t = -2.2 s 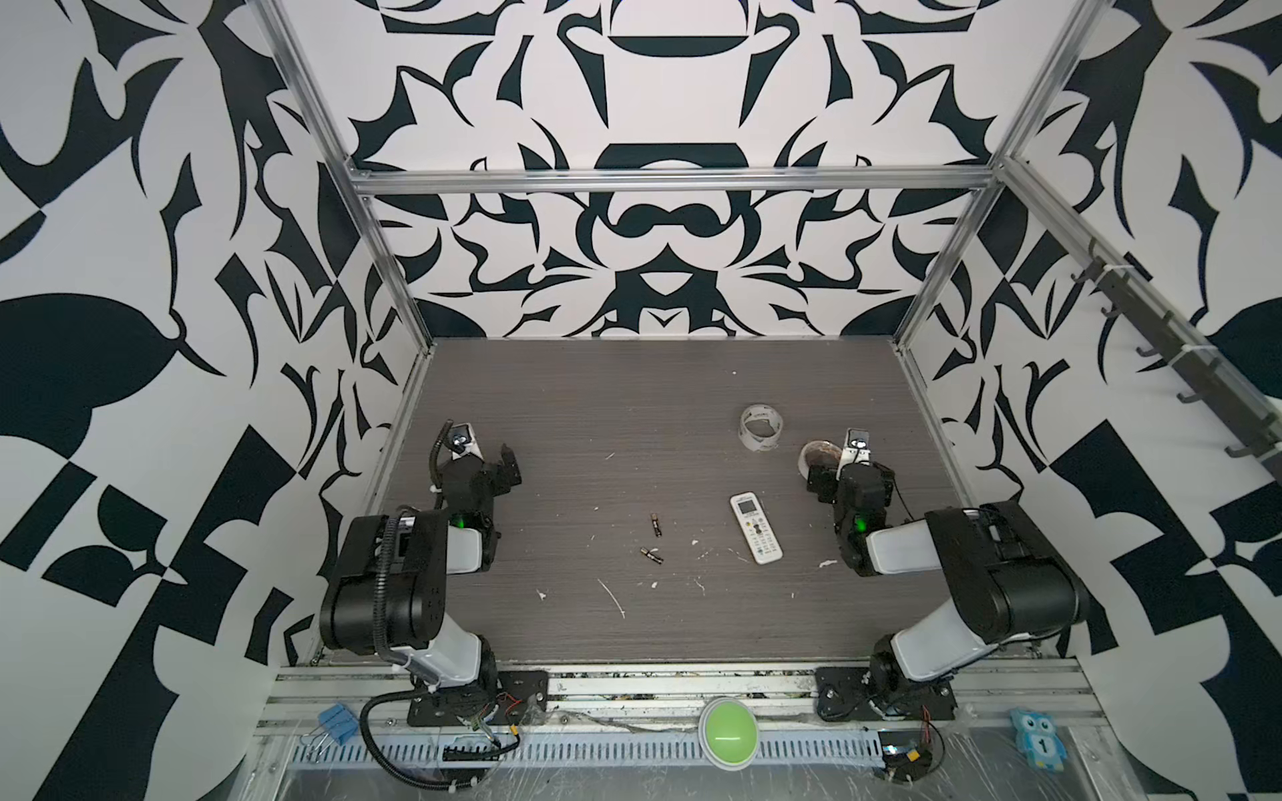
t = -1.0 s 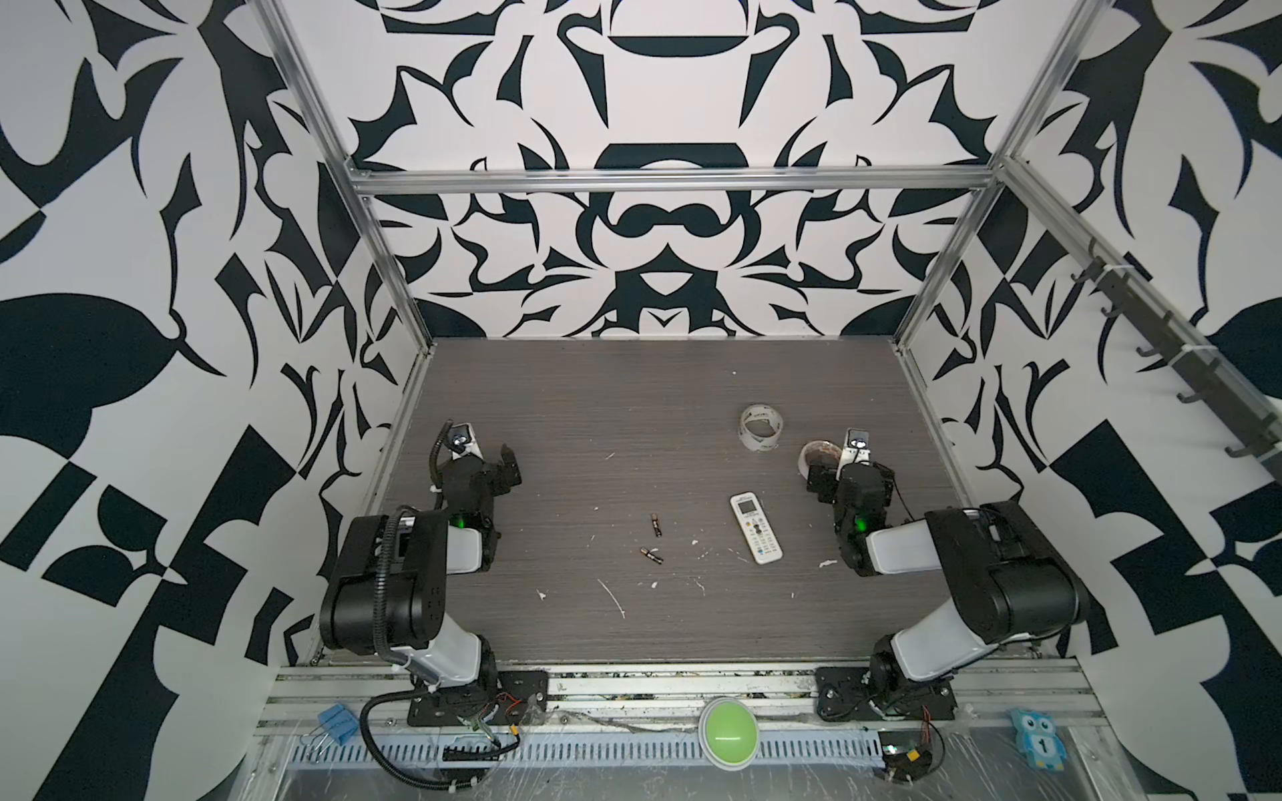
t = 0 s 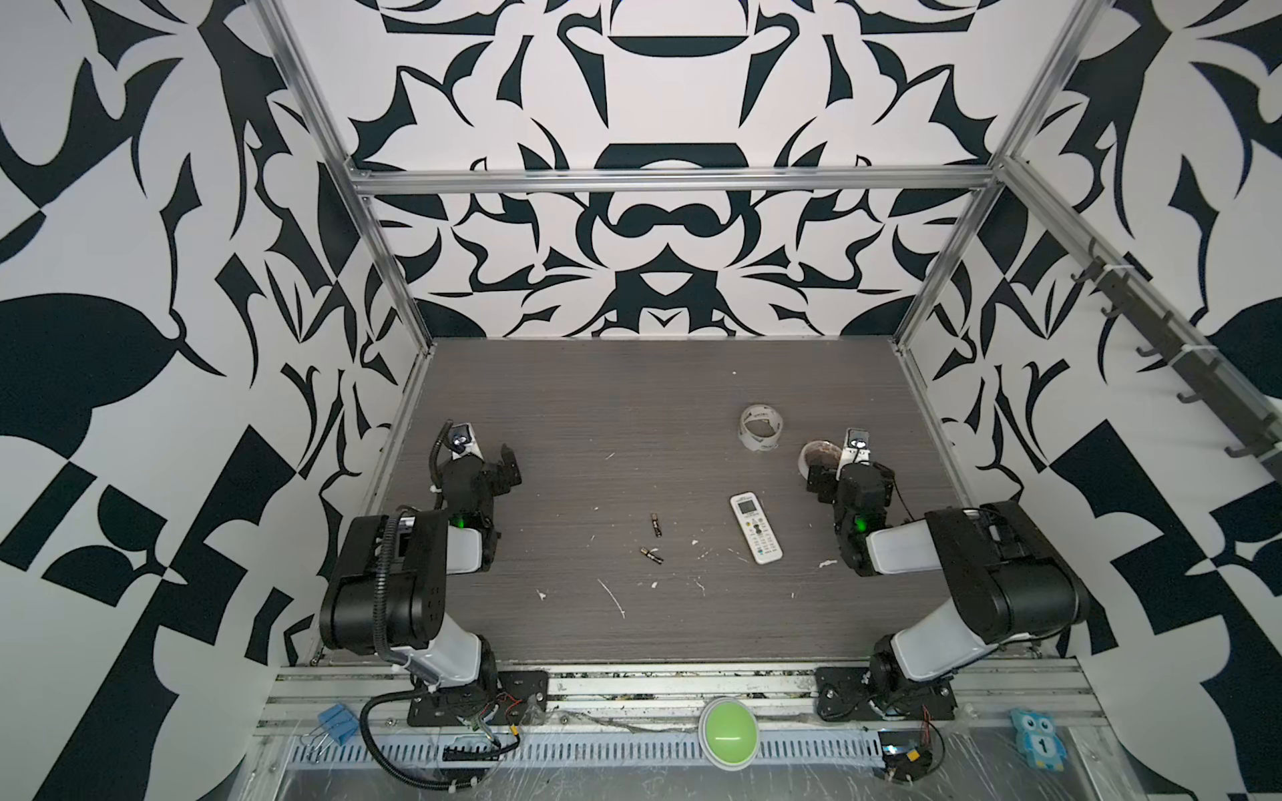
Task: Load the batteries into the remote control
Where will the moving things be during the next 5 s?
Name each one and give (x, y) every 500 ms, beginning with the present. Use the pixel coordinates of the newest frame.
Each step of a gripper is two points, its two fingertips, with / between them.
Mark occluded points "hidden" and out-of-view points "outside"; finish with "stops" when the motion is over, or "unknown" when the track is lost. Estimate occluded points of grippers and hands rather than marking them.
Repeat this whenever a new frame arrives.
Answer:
robot's left gripper: (453, 459)/(502, 446) (452, 459)/(502, 447) (439, 438)/(489, 416) (513, 447)/(560, 429) (564, 475)/(610, 463) (599, 489)/(642, 483) (639, 496)/(677, 502) (651, 494)/(684, 505) stops
robot's right gripper: (821, 459)/(872, 465) (821, 458)/(873, 464) (827, 436)/(883, 443) (782, 470)/(836, 465) (751, 503)/(802, 489) (738, 536)/(784, 520) (736, 547)/(780, 533) (742, 554)/(781, 543) stops

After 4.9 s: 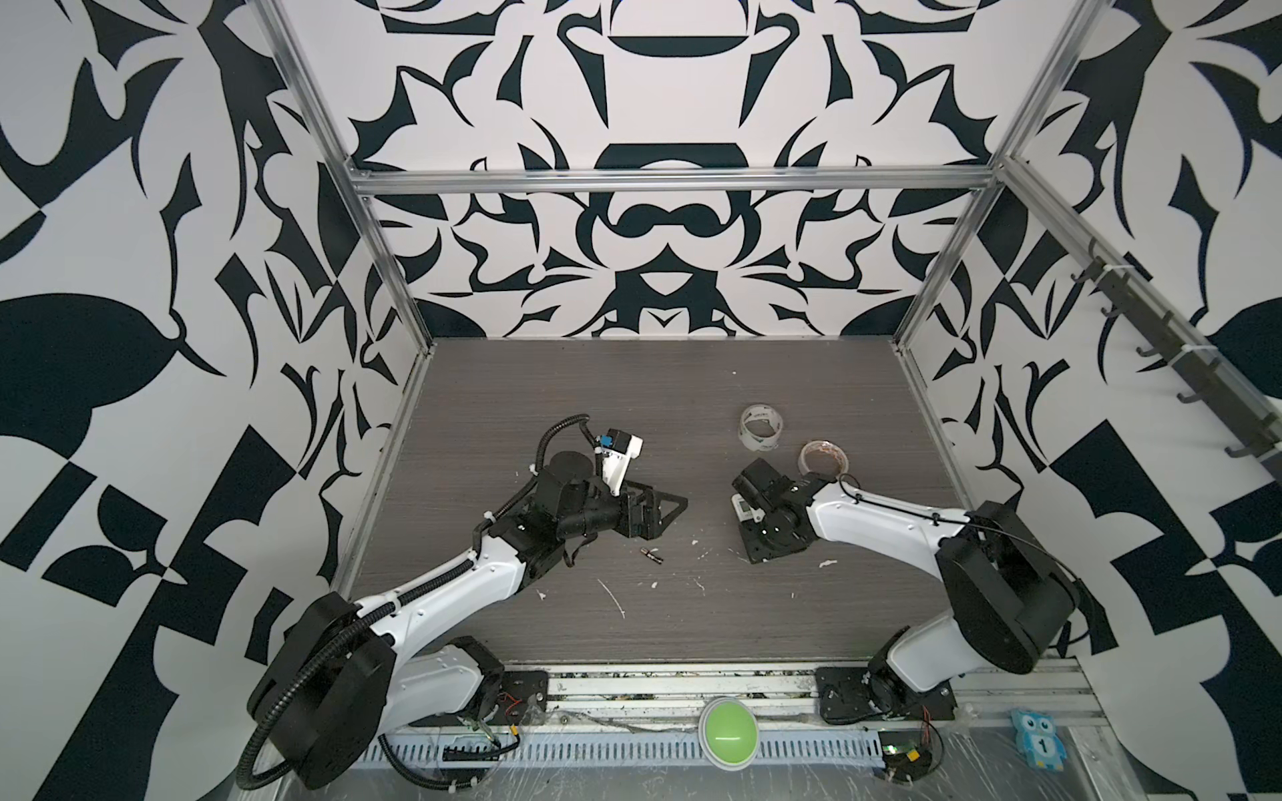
white remote control: (753, 527) (735, 498) (702, 472) (678, 473) (670, 475) (664, 471) (654, 465) stops
robot's left gripper: (652, 490)/(685, 502) (658, 481)/(687, 494) (670, 462)/(690, 478) (672, 456)/(690, 473) (677, 456)/(685, 467) (668, 451)/(680, 459) (643, 439)/(660, 435) stops
robot's right gripper: (750, 551)/(776, 544) (726, 526)/(748, 520) (695, 509)/(707, 499) (682, 515)/(687, 501) (675, 522)/(677, 506) (674, 519)/(685, 493) (665, 522)/(694, 485) (652, 519)/(684, 484) (653, 497)/(674, 478) (655, 487)/(670, 474) (657, 485)/(668, 476)

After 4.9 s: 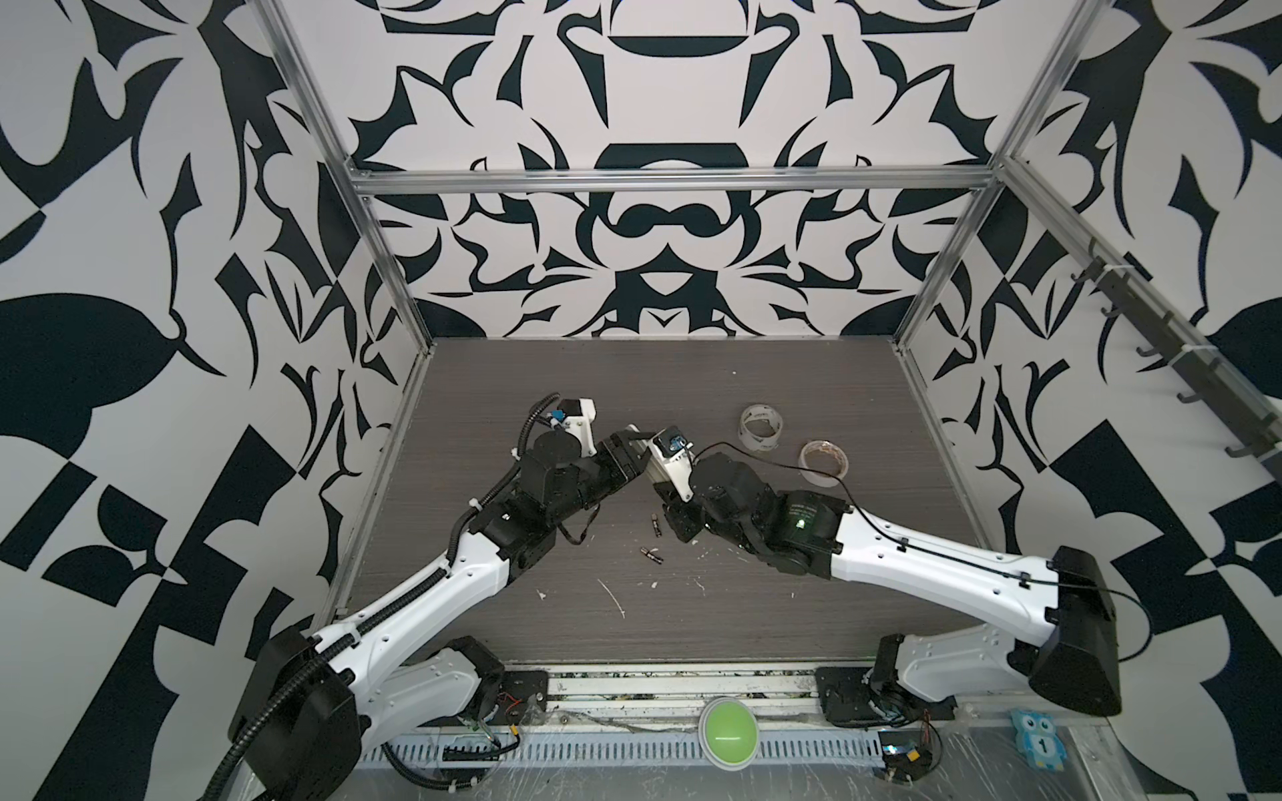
white remote control: (655, 461) (681, 455) (711, 447) (697, 465) (687, 479) (681, 483) (679, 485) (677, 487) (675, 489) (676, 489) (669, 498)
robot's left gripper: (641, 449)/(655, 437) (627, 452)/(658, 437) (650, 456)/(671, 471) (664, 453)/(672, 483) (669, 449)/(670, 483) (674, 450)/(672, 475) (676, 446)/(675, 466) (676, 448)/(675, 463) stops
robot's right gripper: (657, 485)/(668, 477) (682, 483)/(693, 475) (713, 479)/(722, 472) (702, 497)/(708, 487) (695, 511)/(698, 499) (692, 513)/(693, 501) (688, 516)/(689, 504) (688, 515)/(689, 503) (686, 516)/(686, 504) (686, 526)/(693, 485) (716, 519)/(739, 465)

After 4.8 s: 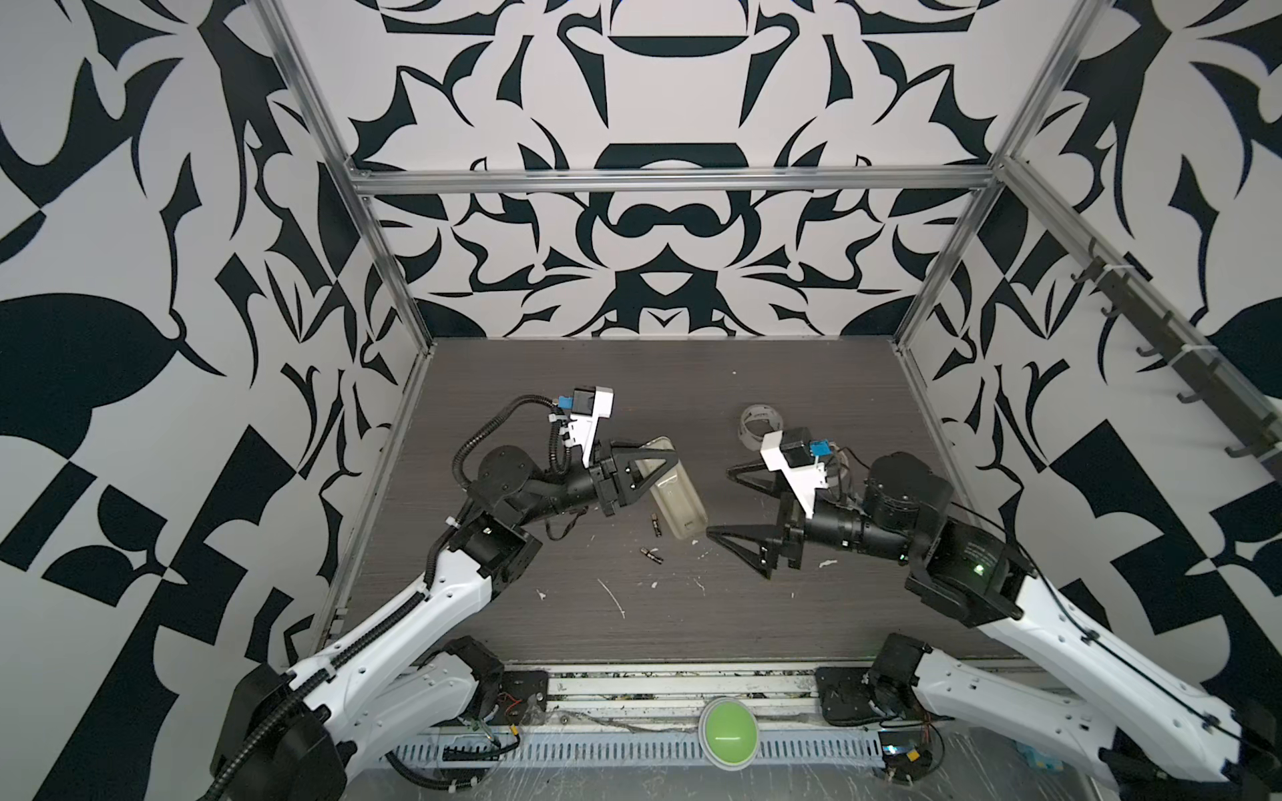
white remote control: (673, 491) (663, 512) (659, 532) (658, 529) stops
robot's left gripper: (673, 450)/(675, 455) (664, 474)/(670, 475) (666, 497)/(672, 496) (663, 494)/(669, 491) stops
robot's right gripper: (708, 528)/(726, 473) (703, 535)/(723, 477) (686, 566)/(691, 507) (678, 559)/(684, 503) (676, 561)/(681, 507) (675, 555)/(681, 505) (678, 552)/(684, 504) (677, 550)/(684, 502) (676, 541)/(685, 496) (672, 534)/(682, 489) (675, 556)/(680, 509)

